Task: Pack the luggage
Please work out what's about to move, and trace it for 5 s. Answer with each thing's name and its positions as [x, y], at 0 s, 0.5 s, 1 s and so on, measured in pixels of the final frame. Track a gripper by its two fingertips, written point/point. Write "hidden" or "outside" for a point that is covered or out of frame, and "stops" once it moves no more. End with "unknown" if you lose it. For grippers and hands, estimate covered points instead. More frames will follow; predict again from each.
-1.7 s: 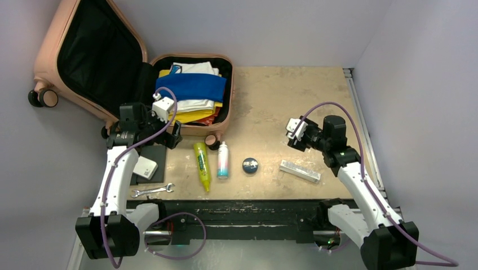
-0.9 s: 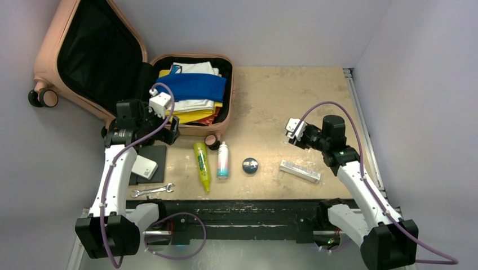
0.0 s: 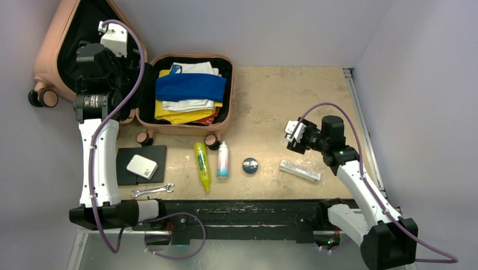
long white box: [300, 172] [300, 172] [299, 168] [297, 164] [268, 106] [200, 107] [194, 118] [193, 119] [198, 121] stops
robot's left gripper: [98, 61]/[131, 66] [104, 67]/[136, 73] [114, 77]/[145, 83] [125, 91]/[153, 97] [147, 111]/[170, 119] [159, 116]/[179, 127] [156, 114]/[177, 124] stops
robot's right gripper: [288, 141]/[295, 126] [299, 166]/[300, 150] [300, 175]/[298, 158] [296, 164]/[296, 164] [268, 113]/[268, 112] [197, 105]/[197, 104] [190, 121]/[190, 120] [191, 122]/[191, 119] [202, 120]/[204, 98] [232, 140]/[231, 116] [249, 166]/[244, 145]

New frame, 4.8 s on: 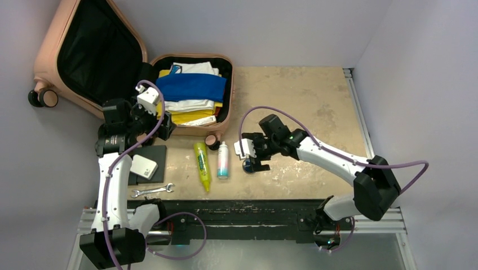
round dark blue jar: [250, 166] hidden hidden hidden hidden hidden hidden hidden hidden [217, 117] [217, 117]
robot's right gripper: [251, 168]/[246, 146] [248, 173]/[242, 154] [251, 175]/[244, 158] [248, 171]/[244, 158] [231, 137]/[229, 122] [203, 111]/[205, 97] [209, 125]/[210, 111] [209, 125]/[211, 108] [214, 120]/[215, 96] [236, 163]/[222, 143] [231, 171]/[215, 158]

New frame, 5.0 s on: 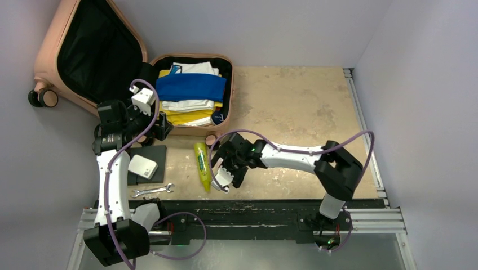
robot's right gripper: [231, 172]/[215, 158] [228, 171]/[212, 159] [225, 168]/[217, 162] [232, 172]/[224, 165] [228, 135]/[222, 126] [223, 101]/[218, 92] [228, 93]/[221, 86] [228, 95]/[221, 89] [233, 97]/[220, 85] [224, 84]/[218, 62] [209, 142]/[210, 120]

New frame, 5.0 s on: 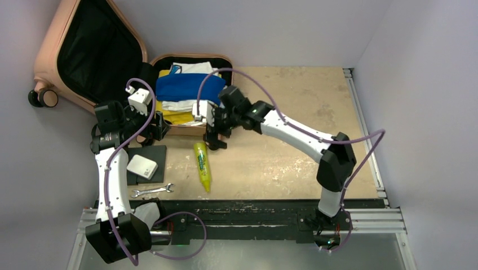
yellow bottle: [202, 166] [202, 166] [203, 166] [203, 167] [201, 168] [201, 167] [202, 157] [202, 127] [208, 108] [214, 89] [218, 83]
robot's right gripper: [209, 145]/[211, 124] [209, 161]/[215, 145] [204, 169]/[209, 154] [199, 171]/[203, 156] [195, 179]/[198, 163] [197, 171]/[198, 164] [193, 161]/[194, 153] [199, 126]/[201, 118] [210, 94]/[215, 88] [211, 78]/[214, 75] [213, 81]/[214, 79]

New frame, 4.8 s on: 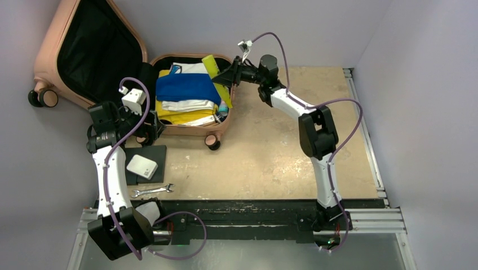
yellow bottle: [217, 81] [219, 88] [220, 88] [220, 87] [221, 84] [220, 86] [219, 92] [220, 95] [224, 96] stops
robot's right gripper: [212, 80]/[214, 78] [214, 86]/[215, 85] [215, 88]/[215, 87] [216, 85]/[215, 84] [217, 82]/[216, 81] [212, 84]/[211, 82] [212, 93]/[212, 90] [217, 95]/[217, 91] [225, 90]/[228, 80] [236, 72]/[244, 60] [246, 73]/[260, 62]

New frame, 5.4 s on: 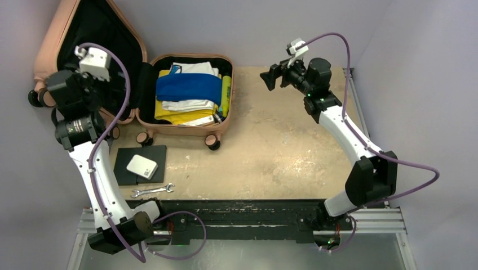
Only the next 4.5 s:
pink hard-shell suitcase: [132, 75] [132, 75] [133, 75] [139, 75] [154, 80] [171, 91] [177, 94] stops
robot's left gripper: [95, 80]/[126, 85] [50, 52]/[87, 53] [53, 52]/[74, 53] [65, 48]/[73, 48] [124, 37]/[129, 39] [198, 56]/[199, 56] [162, 46]/[180, 51] [104, 81]/[125, 78] [103, 88]/[122, 84] [109, 93]/[127, 88]
robot's right gripper: [261, 74]/[279, 63] [263, 90]/[281, 78] [261, 95]/[277, 82] [261, 95]/[277, 83] [254, 91]/[263, 83] [217, 102]/[220, 99] [219, 102]/[222, 99] [224, 98]/[228, 95] [212, 135]/[214, 113] [214, 134]/[208, 113]

